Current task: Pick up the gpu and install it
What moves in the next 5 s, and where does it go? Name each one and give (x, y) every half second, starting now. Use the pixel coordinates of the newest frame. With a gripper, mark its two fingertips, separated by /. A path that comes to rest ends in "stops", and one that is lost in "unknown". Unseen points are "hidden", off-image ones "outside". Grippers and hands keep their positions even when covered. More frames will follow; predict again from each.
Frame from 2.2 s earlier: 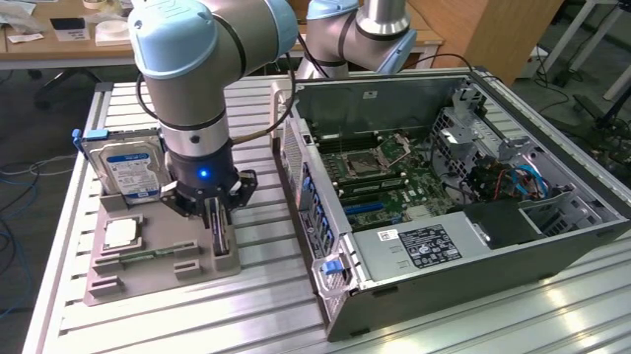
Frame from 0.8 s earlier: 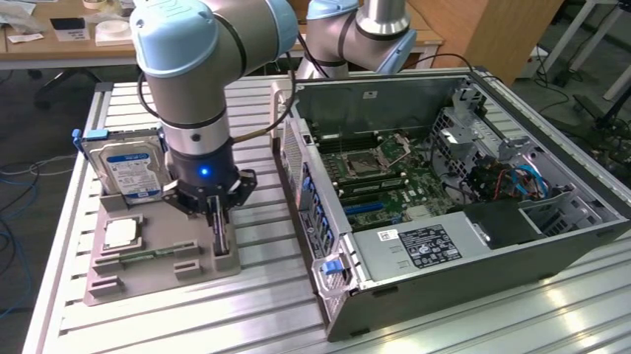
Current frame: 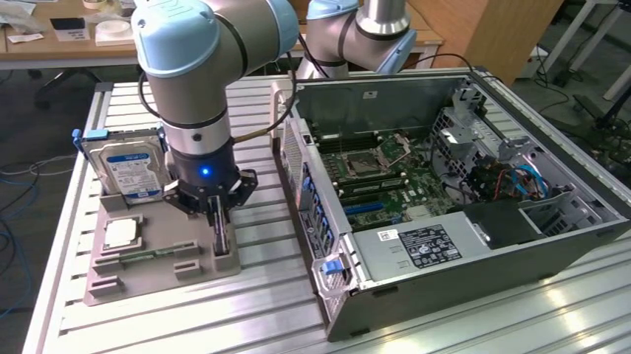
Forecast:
graphics card: (219, 218) (219, 218) (219, 218) (219, 218) (218, 215) (217, 208) (215, 199) (213, 189) (210, 176) (209, 166) (206, 154)
gripper: (225, 219)/(211, 221) (224, 219)/(212, 221) (224, 219)/(212, 221) (224, 219)/(212, 221) (223, 217)/(212, 219) (222, 211)/(211, 212) (221, 202)/(209, 204) (220, 193)/(207, 195) (218, 183)/(205, 184) (217, 172)/(203, 174) (215, 160)/(201, 162)

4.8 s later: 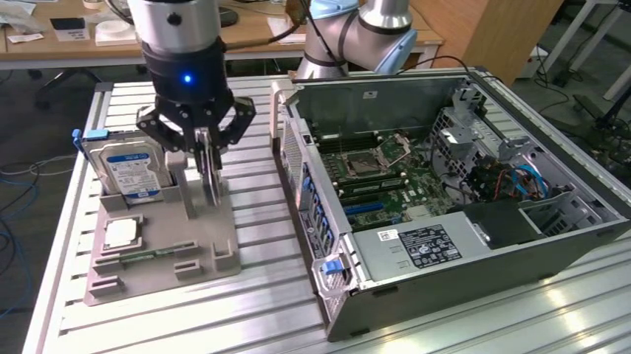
graphics card: (207, 159) (205, 145) (203, 131) (200, 116) (197, 101) (200, 92) (213, 92) (226, 91) (241, 91) (256, 90) (271, 89)
gripper: (216, 165)/(202, 167) (214, 153)/(199, 155) (212, 140)/(197, 142) (210, 126)/(194, 128) (208, 111)/(191, 113) (207, 104)/(190, 105) (217, 103)/(200, 104) (234, 102)/(217, 103) (247, 101)/(231, 102) (257, 100)/(241, 101) (271, 99)/(256, 100)

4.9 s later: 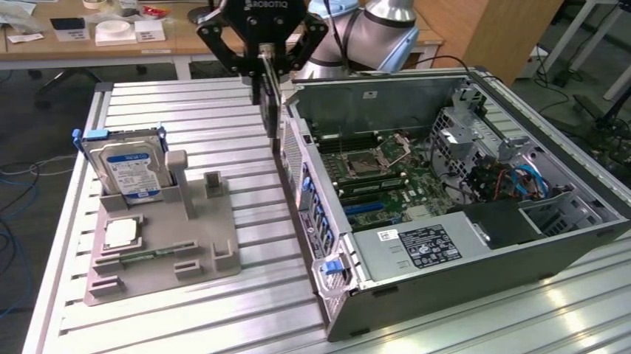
graphics card: (268, 89) (285, 89) (301, 88) (318, 87) (334, 87) (347, 86) (356, 86) (366, 85) (377, 84) (393, 84) (408, 82)
gripper: (268, 99)/(252, 100) (285, 98)/(270, 98) (302, 96)/(287, 97) (318, 95)/(305, 96) (335, 95)/(321, 95) (338, 95)/(325, 95) (341, 95)/(328, 95) (355, 94)/(342, 94) (370, 93)/(358, 93) (385, 92)/(373, 93) (400, 91)/(388, 92)

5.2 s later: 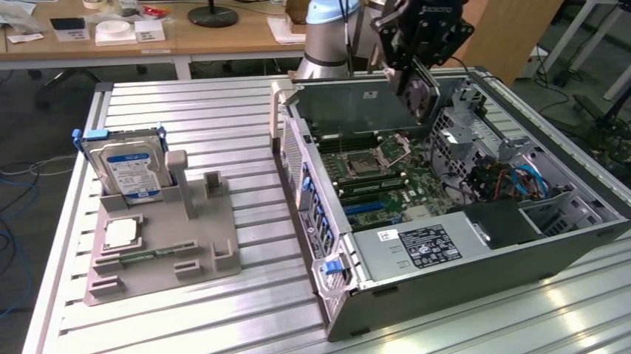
graphics card: (414, 82) (426, 81) (435, 81) (437, 81) stops
gripper: (405, 91)/(394, 91) (419, 90)/(408, 90) (432, 89)/(421, 90) (437, 89)/(427, 89) stops

